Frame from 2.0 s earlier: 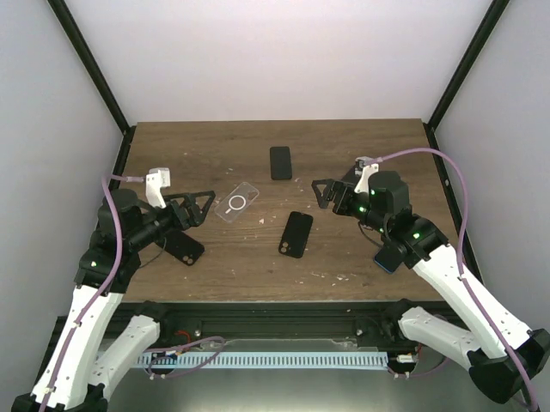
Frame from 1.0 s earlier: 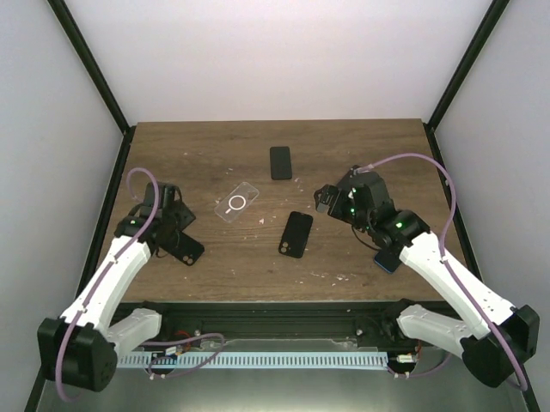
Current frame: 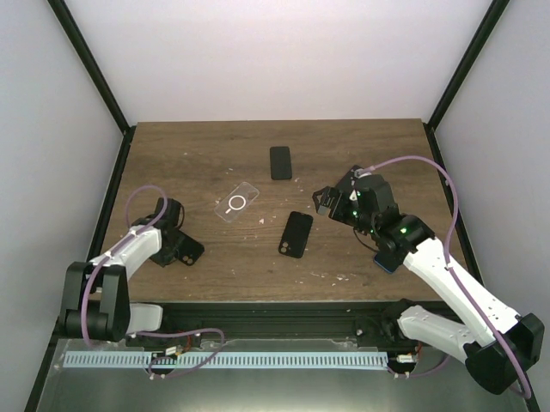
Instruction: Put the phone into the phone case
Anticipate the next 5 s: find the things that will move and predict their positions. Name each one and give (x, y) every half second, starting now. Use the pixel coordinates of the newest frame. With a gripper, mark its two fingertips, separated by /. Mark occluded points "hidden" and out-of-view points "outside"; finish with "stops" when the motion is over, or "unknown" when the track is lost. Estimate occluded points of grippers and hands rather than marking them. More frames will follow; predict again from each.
black phone case: (180, 245) (182, 243) (216, 234) (242, 239) (246, 244) (247, 245) (247, 245) (247, 245) (253, 249) (269, 264) (274, 267)
blue-edged phone: (393, 252) (393, 252) (393, 252) (393, 252) (393, 252) (391, 251) (387, 247) (385, 245) (378, 237) (357, 232) (323, 231)
robot's left gripper: (165, 253)/(169, 248) (172, 250)/(172, 250) (203, 237)/(203, 237) (234, 236)/(234, 236) (235, 238)/(239, 238) (233, 235)/(244, 233) (229, 235)/(245, 231) (227, 239)/(243, 235) (242, 237)/(256, 232) (259, 255)/(271, 249) (265, 270)/(277, 263)
robot's right gripper: (314, 195)/(342, 205) (317, 196)/(345, 207) (340, 200)/(369, 216) (389, 222)/(410, 246) (389, 236)/(409, 259) (379, 236)/(401, 256) (372, 237)/(392, 259) (374, 240)/(390, 260) (368, 234)/(386, 250) (345, 232)/(367, 243) (313, 231)/(335, 239)

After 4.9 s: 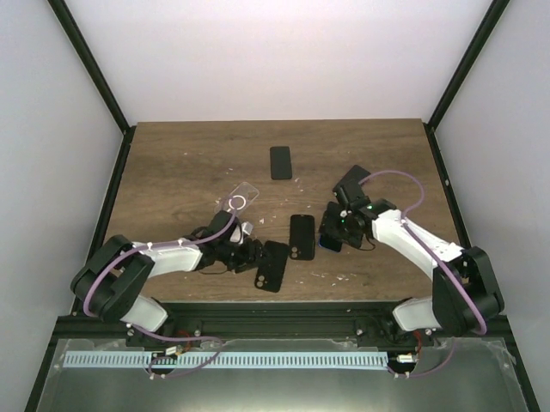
black phone case: (272, 266) (278, 271) (279, 272) (280, 273) (281, 273) (281, 273) (281, 273) (281, 273) (282, 273) (274, 274) (268, 275)
blue-edged phone: (333, 227) (296, 242) (280, 254) (280, 261) (281, 265) (281, 267) (281, 270) (281, 272) (282, 272) (274, 274) (268, 275)
robot's left gripper: (260, 264)/(272, 257) (246, 250)/(260, 240) (215, 247)/(233, 232) (215, 252)/(233, 237) (217, 255)/(234, 240) (218, 255)/(235, 240) (219, 256)/(235, 241) (221, 258)/(236, 243) (237, 261)/(248, 252) (243, 263)/(252, 255) (244, 270)/(252, 263)
robot's right gripper: (321, 229)/(343, 238) (280, 246)/(304, 250) (267, 263)/(291, 262) (267, 273)/(291, 271) (268, 275)/(292, 273) (268, 275)/(292, 271) (272, 279)/(296, 275) (269, 280)/(298, 275) (286, 274)/(304, 272) (276, 274)/(289, 273) (273, 276)/(282, 276)

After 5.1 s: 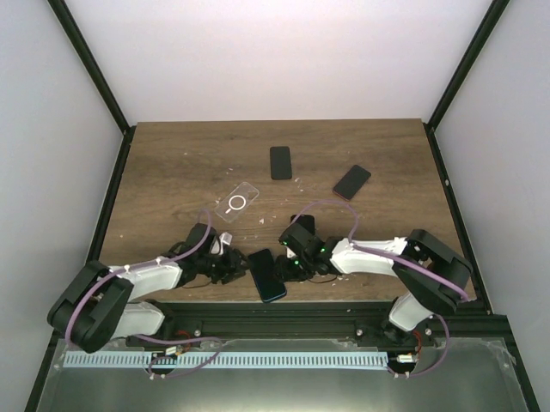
black phone case: (267, 276) (266, 272) (263, 268) (262, 270) (260, 271) (260, 271) (260, 271) (260, 271) (260, 271) (258, 272) (255, 271)
blue-edged phone: (267, 276) (266, 272) (263, 267) (262, 269) (260, 270) (260, 270) (260, 270) (260, 270) (260, 270) (258, 271) (255, 271)
robot's left gripper: (246, 272)/(254, 265) (254, 256)/(256, 254) (249, 266)/(255, 262) (250, 269)/(254, 266) (247, 272)/(252, 269) (247, 272)/(252, 269) (249, 271)/(252, 270) (249, 271)/(251, 270) (249, 271)/(250, 270) (246, 272)/(248, 271) (244, 273)/(247, 271)
robot's right gripper: (273, 276)/(281, 276) (272, 270)/(278, 270) (270, 266)/(282, 267) (263, 265)/(274, 266) (258, 262)/(268, 264) (274, 266)/(277, 267) (269, 267)/(271, 267) (267, 268)/(279, 270) (261, 267)/(272, 270) (259, 268)/(270, 271) (257, 265)/(266, 268)

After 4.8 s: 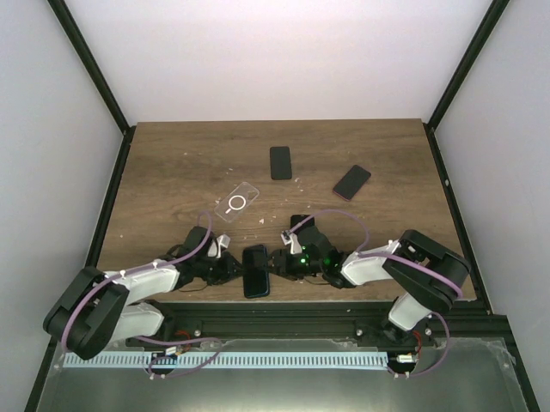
black phone case: (255, 271) (254, 271) (254, 271) (254, 270) (254, 270) (253, 270) (255, 270) (255, 271) (253, 257) (252, 242) (253, 240)
blue-edged phone: (255, 271) (254, 270) (254, 270) (254, 270) (254, 270) (252, 270) (254, 270) (255, 271) (253, 256) (252, 242) (253, 240)
robot's left gripper: (245, 273)/(247, 271) (244, 272)/(246, 271) (243, 272)/(245, 271) (242, 273)/(245, 271) (243, 272)/(245, 271) (242, 273)/(245, 272) (243, 273)/(246, 271) (244, 272)/(247, 270) (235, 257)/(247, 250) (246, 239)/(247, 238) (248, 238)/(248, 238)
robot's right gripper: (258, 266)/(267, 270) (257, 265)/(265, 269) (258, 265)/(265, 269) (253, 266)/(261, 270) (255, 269)/(258, 270) (254, 266)/(257, 267) (254, 267)/(259, 269) (259, 270)/(261, 270) (261, 263)/(262, 263) (261, 243)/(262, 243) (257, 249)/(261, 247)

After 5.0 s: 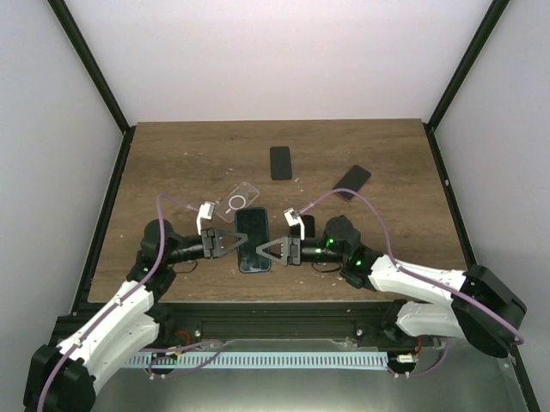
black phone case: (253, 240) (251, 237) (250, 241) (250, 251) (250, 254) (251, 252) (252, 244) (257, 244) (259, 246) (258, 250) (257, 251)
blue-edged phone: (253, 240) (251, 237) (250, 241) (250, 251) (250, 254) (251, 252) (252, 244) (257, 244) (259, 246) (258, 250) (257, 251)
robot's left gripper: (247, 238)/(248, 237) (245, 232)/(245, 232) (243, 235)/(243, 236) (244, 249)/(243, 249) (245, 251)/(245, 251) (246, 249)/(246, 250) (247, 239)/(248, 239) (253, 240)/(255, 239) (256, 242)/(257, 241) (248, 246)/(258, 241) (235, 233)/(255, 228)
robot's right gripper: (257, 250)/(261, 248) (258, 255)/(259, 255) (260, 252)/(264, 252) (257, 229)/(265, 224) (260, 226)/(261, 225) (262, 225)/(263, 224) (271, 220)/(288, 216) (278, 224)/(299, 223) (279, 226)/(300, 226) (280, 227)/(306, 228) (306, 203)/(333, 212)

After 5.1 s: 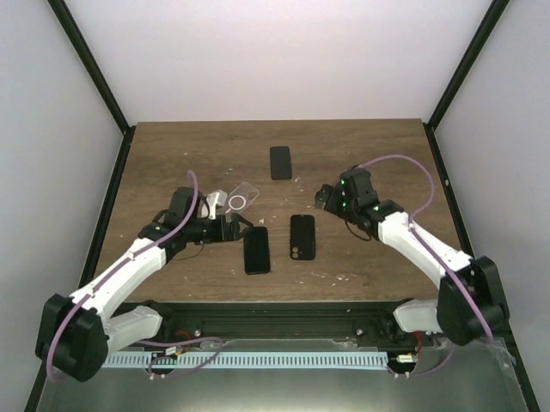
pink-edged phone: (352, 182) (352, 182) (352, 182) (352, 182) (352, 182) (352, 183) (352, 183) (354, 189) (349, 211) (341, 223) (334, 224)
robot's left gripper: (232, 229)/(253, 226) (226, 228)/(247, 230) (226, 229)/(247, 232) (226, 229)/(247, 232) (226, 229)/(247, 232) (225, 229)/(246, 231) (224, 228)/(245, 231) (223, 227)/(244, 230) (220, 227)/(243, 229) (223, 232)/(244, 231) (227, 232)/(246, 229)
robot's right gripper: (317, 195)/(344, 207) (341, 178)/(366, 194) (343, 175)/(366, 190) (343, 176)/(365, 191) (346, 176)/(366, 188) (345, 178)/(367, 189) (345, 175)/(368, 188) (346, 182)/(367, 191) (336, 210)/(359, 215) (329, 220)/(352, 223) (319, 221)/(341, 224)

